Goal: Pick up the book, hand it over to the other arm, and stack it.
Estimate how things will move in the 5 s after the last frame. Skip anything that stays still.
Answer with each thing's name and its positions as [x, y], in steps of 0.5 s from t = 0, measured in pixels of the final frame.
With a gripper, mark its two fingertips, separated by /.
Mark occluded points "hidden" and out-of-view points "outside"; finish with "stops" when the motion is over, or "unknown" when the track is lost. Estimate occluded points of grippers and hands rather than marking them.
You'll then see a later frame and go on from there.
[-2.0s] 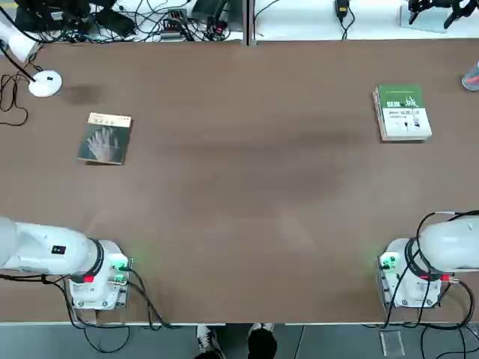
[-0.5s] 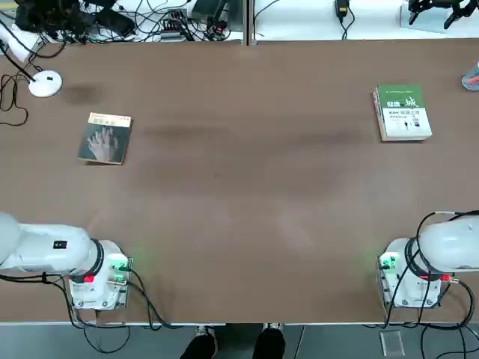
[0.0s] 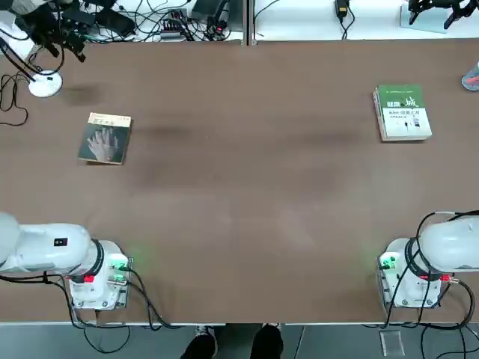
left gripper: [83, 61]/[56, 56] [80, 74]/[60, 70] [76, 87]/[64, 83] [74, 98]/[67, 95] [74, 105]/[70, 106] [75, 112]/[72, 114] [78, 118]/[75, 121] [82, 124]/[78, 126] [85, 130]/[82, 132] stops

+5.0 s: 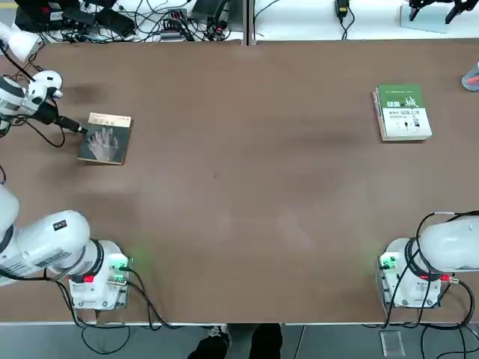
left gripper: [88, 131]/[85, 134] [89, 129]/[86, 133] [91, 128]/[87, 131] [91, 125]/[88, 128] [91, 122]/[88, 126] [92, 123]/[89, 127] [94, 123]/[91, 127] [95, 121]/[92, 127] [98, 122]/[94, 127] stops

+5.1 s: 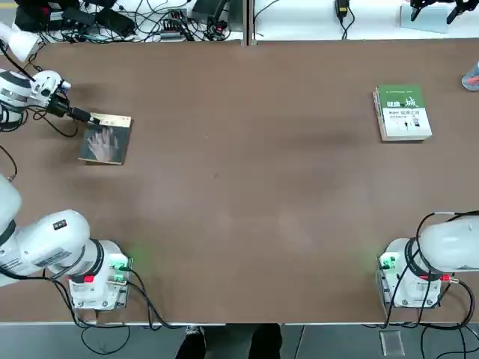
book with a hand on its cover: [106, 138] [106, 139] [108, 139] [109, 140] [109, 140] [109, 140] [108, 137] [107, 133] [114, 120] [123, 106] [138, 89]
left gripper: [100, 121]/[96, 127] [101, 122]/[97, 126] [101, 122]/[98, 126] [101, 123]/[99, 126] [98, 121]/[96, 124] [98, 121]/[96, 124] [98, 117]/[97, 120] [98, 111]/[97, 114] [106, 96]/[104, 99] [115, 80]/[112, 84] [131, 61]/[128, 65]

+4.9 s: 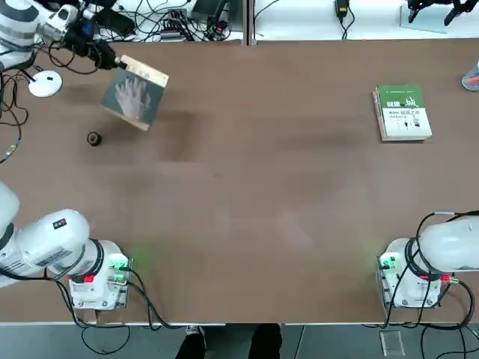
book with a hand on its cover: [135, 92] [152, 77] [178, 69] [205, 61] [231, 55] [262, 56] [282, 55] [292, 53] [305, 56] [317, 59] [323, 62]
left gripper: [127, 64]/[125, 68] [144, 47]/[141, 51] [168, 39]/[166, 43] [193, 31]/[191, 35] [219, 25]/[216, 29] [247, 25]/[245, 29] [266, 25]/[264, 29] [274, 23]/[273, 28] [287, 27]/[285, 31] [299, 31]/[297, 35] [305, 35]/[304, 39]
right gripper: [410, 22]/[446, 25] [409, 22]/[444, 25] [398, 20]/[428, 29] [387, 17]/[413, 34] [378, 20]/[396, 45] [367, 36]/[378, 64] [364, 48]/[368, 77] [365, 52]/[363, 79] [363, 53]/[356, 80] [361, 58]/[353, 84] [362, 61]/[353, 86]

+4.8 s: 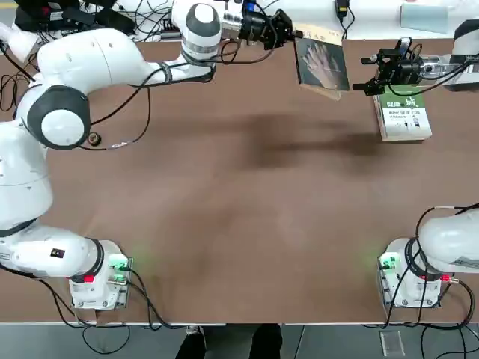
book with a hand on its cover: [321, 61] [326, 64] [328, 64] [328, 64] [329, 64] [329, 65] [329, 64] [329, 64] [328, 64] [327, 65] [333, 65]
left gripper: [303, 34]/[302, 37] [308, 38]/[307, 42] [309, 37]/[307, 41] [310, 37]/[308, 41] [310, 37]/[309, 41] [311, 38]/[309, 42] [311, 38]/[309, 42] [310, 38]/[309, 42] [311, 34]/[306, 45] [310, 26]/[302, 49] [309, 23]/[296, 45]
right gripper: [361, 61]/[352, 87] [364, 61]/[355, 85] [364, 64]/[355, 87] [364, 58]/[354, 83] [359, 54]/[350, 80] [354, 53]/[346, 78] [346, 57]/[343, 74] [341, 61]/[341, 69] [339, 62]/[340, 67] [340, 62]/[340, 67] [346, 61]/[347, 66]

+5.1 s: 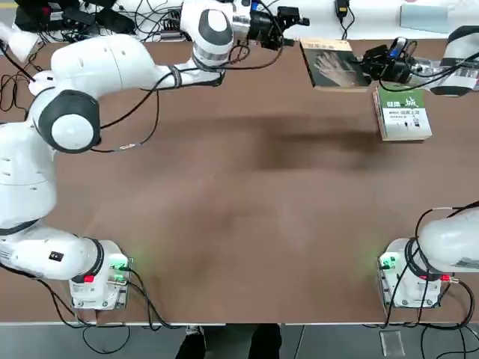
book with a hand on its cover: [335, 65] [355, 67] [388, 75] [409, 83] [420, 90] [424, 94] [425, 96] [425, 98] [425, 100] [421, 103] [415, 104]
left gripper: [309, 22]/[295, 43] [287, 28]/[270, 41] [269, 36]/[248, 42] [248, 42]/[226, 43] [231, 43]/[210, 43] [222, 42]/[200, 40] [205, 44]/[183, 41] [183, 48]/[160, 43] [164, 53]/[140, 46] [150, 57]/[127, 52] [142, 65]/[117, 60]
right gripper: [348, 61]/[349, 66] [370, 62]/[370, 67] [404, 68]/[405, 72] [425, 74]/[426, 79] [435, 80]/[436, 85] [439, 83]/[440, 88] [440, 86]/[441, 90] [440, 87]/[441, 92] [438, 90]/[439, 94] [434, 94]/[435, 98] [429, 97]/[430, 101]

